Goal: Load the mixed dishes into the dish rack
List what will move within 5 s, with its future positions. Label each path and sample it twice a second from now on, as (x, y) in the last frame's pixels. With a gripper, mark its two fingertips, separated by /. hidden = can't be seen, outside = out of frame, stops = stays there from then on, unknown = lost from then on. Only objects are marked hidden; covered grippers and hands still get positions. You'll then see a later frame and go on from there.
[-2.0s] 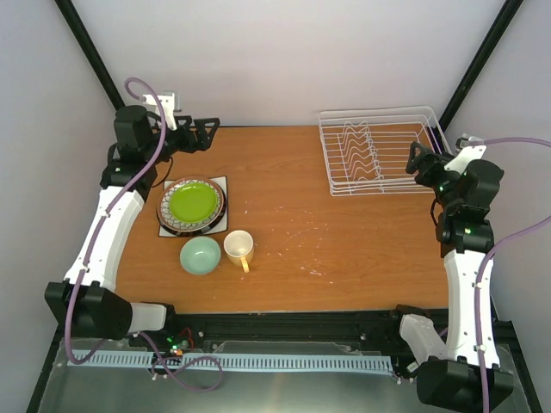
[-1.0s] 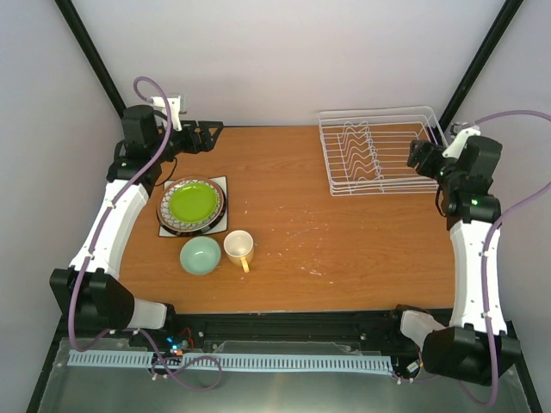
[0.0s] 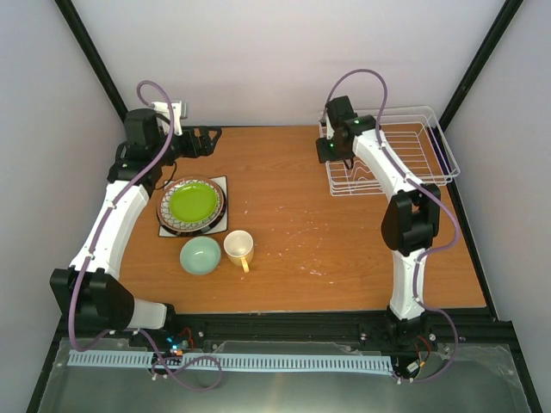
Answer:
white wire dish rack: (386, 152) (386, 152) (379, 154) (373, 156) (363, 160) (347, 169) (337, 174) (326, 177) (314, 186) (308, 187) (308, 187)
robot's left gripper: (193, 130)/(220, 130) (193, 135)/(220, 135) (193, 139)/(220, 139) (192, 140)/(220, 141) (188, 138)/(216, 140) (189, 149)/(216, 154) (182, 156)/(210, 164) (179, 157)/(208, 165) (173, 159)/(203, 167) (169, 161)/(200, 167) (164, 161)/(197, 166)
robot's right gripper: (321, 157)/(337, 154) (322, 167)/(338, 164) (320, 179)/(329, 178) (329, 180)/(330, 180) (305, 188)/(306, 188) (287, 197)/(289, 197) (270, 206)/(271, 206) (256, 203)/(258, 203) (251, 214)/(253, 214) (220, 204)/(240, 207) (260, 173)/(277, 176)

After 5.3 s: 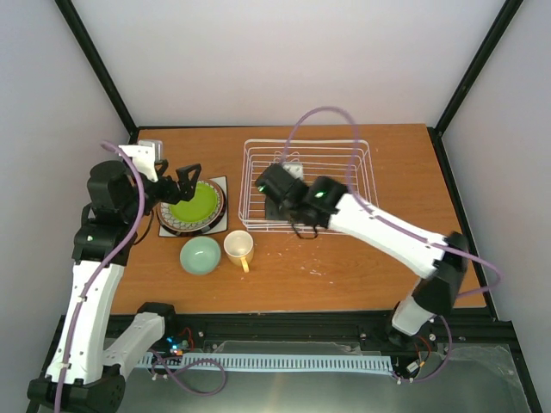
yellow mug: (239, 249) (239, 249) (237, 251) (238, 245) (246, 183) (261, 151) (335, 125) (404, 107) (338, 132) (308, 145) (307, 148)
robot's left gripper: (167, 162)/(199, 166) (173, 172)/(204, 175) (176, 179)/(206, 180) (176, 179)/(206, 181) (191, 175)/(216, 181) (200, 164)/(221, 168) (183, 161)/(212, 165) (231, 172)/(240, 178) (265, 176)/(261, 192) (278, 172)/(281, 182) (283, 167)/(284, 178)
robot's right gripper: (273, 204)/(284, 205) (250, 241)/(262, 239) (246, 247)/(253, 246) (249, 244)/(250, 244) (262, 172)/(264, 171) (258, 153)/(259, 152) (284, 148)/(285, 147) (413, 117)/(414, 118) (304, 158)/(304, 158) (311, 148)/(310, 149) (309, 153)/(308, 154)

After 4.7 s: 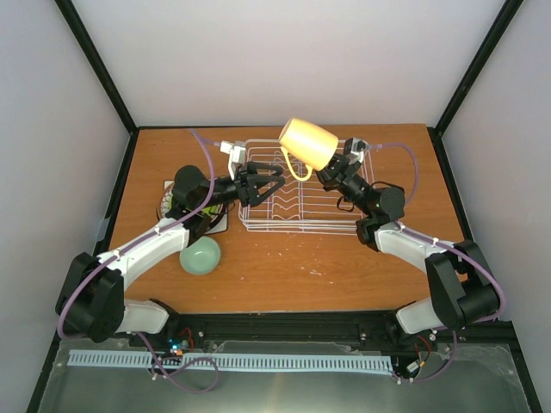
yellow mug: (308, 145) (306, 150) (309, 153) (301, 135) (341, 161) (343, 173) (346, 179) (349, 176) (350, 176) (350, 176) hidden
robot's left gripper: (282, 169)/(284, 180) (293, 165)/(293, 177) (300, 170)/(300, 172) (293, 153)/(294, 155) (332, 170)/(335, 172) (335, 185)/(337, 187) (338, 190)/(341, 192) (338, 184)/(341, 186) (331, 171)/(346, 184) (318, 153)/(343, 170) (197, 76)/(230, 84)
robot's right gripper: (310, 150)/(309, 151) (308, 154)/(307, 155) (310, 155)/(309, 156) (341, 160)/(336, 166) (417, 169)/(430, 176) (404, 177)/(422, 185) (403, 176)/(422, 184) (398, 174)/(418, 182) (396, 173)/(417, 180) (399, 173)/(422, 182) (325, 168)/(341, 165)

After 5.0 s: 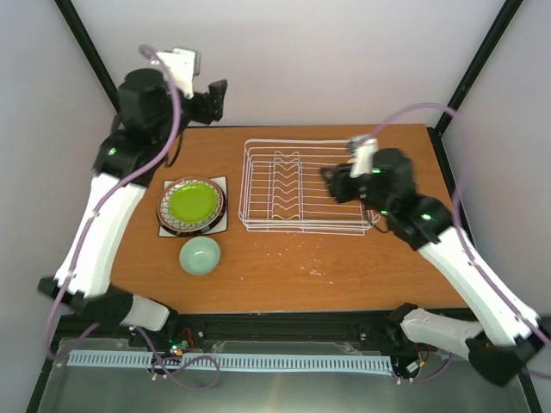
pale green bowl: (200, 256) (200, 256) (200, 256) (200, 256) (200, 256) (200, 256) (200, 256) (200, 256) (202, 256) (200, 262) (208, 243)
robot's left gripper: (196, 77)/(229, 85) (181, 174)/(212, 181) (126, 179)/(169, 172) (118, 187)/(162, 179) (110, 188)/(156, 181) (106, 188)/(152, 181) (107, 187)/(153, 180) (106, 188)/(152, 181) (105, 190)/(151, 182) (105, 190)/(151, 183) (130, 184)/(172, 180)
robot's right gripper: (322, 169)/(338, 166) (258, 252)/(271, 241) (230, 267)/(243, 258) (215, 262)/(228, 256) (206, 257)/(219, 252) (203, 256)/(216, 251) (205, 246)/(218, 241) (216, 256)/(229, 251) (216, 261)/(225, 258) (216, 257)/(218, 256) (225, 239)/(226, 238)

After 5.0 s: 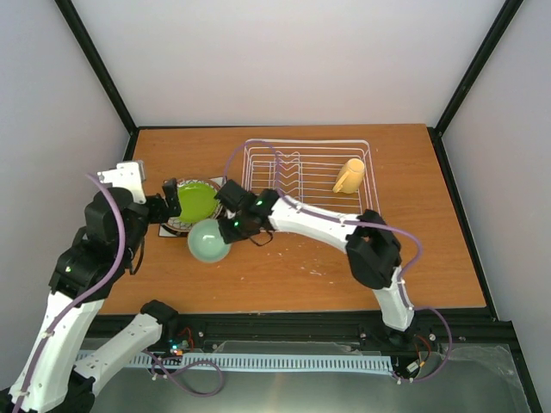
pale green bowl: (209, 241) (266, 184) (273, 169) (280, 155) (283, 145) (281, 144) (284, 143) (287, 141) (293, 134) (312, 156) (332, 189)
robot's left gripper: (132, 184)/(174, 179) (186, 135)/(215, 134) (247, 140)/(251, 143) (257, 143)/(256, 150) (268, 143)/(264, 155) (276, 143)/(272, 151) (275, 143)/(272, 149) (279, 148)/(277, 153) (279, 143)/(279, 148) (300, 127)/(309, 137) (318, 192)/(329, 204)
robot's right gripper: (226, 236)/(227, 236) (277, 187)/(278, 187) (292, 165)/(291, 165) (291, 157)/(290, 158) (289, 157)/(288, 158) (286, 156)/(286, 157) (287, 154)/(287, 155) (285, 157)/(282, 161) (297, 159)/(293, 168) (347, 132)/(350, 137) (381, 160)/(396, 164)

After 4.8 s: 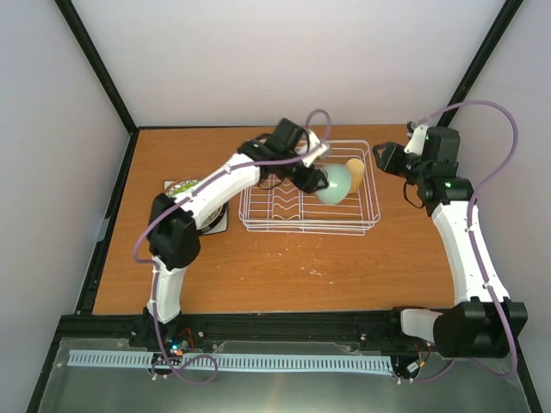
white wire dish rack: (308, 187) (308, 187) (308, 187) (308, 187) (309, 188) (310, 191) (311, 195) (311, 198) stops
yellow mug: (350, 176) (350, 176) (350, 176) (350, 176) (350, 176) (352, 179) (353, 182) (354, 185) stops
pale green bowl: (331, 184) (333, 197) (332, 204) (331, 204) (334, 205) (337, 208) (339, 211) (342, 215) stops
robot's left gripper: (316, 175)/(327, 185) (327, 191)/(339, 205) (322, 197)/(332, 213) (326, 195)/(336, 211) (329, 196)/(339, 211) (332, 200)/(341, 216) (330, 200)/(345, 224) (329, 196)/(347, 223) (172, 120)/(196, 118) (167, 193)/(178, 187) (162, 203)/(173, 198)
robot's right gripper: (374, 148)/(387, 152) (381, 166)/(395, 170) (379, 168)/(393, 171) (375, 169)/(389, 172) (372, 171)/(385, 174) (372, 172)/(385, 175) (371, 172)/(384, 176) (370, 173)/(383, 176) (360, 159)/(373, 160) (316, 164)/(328, 162) (313, 163)/(326, 161)

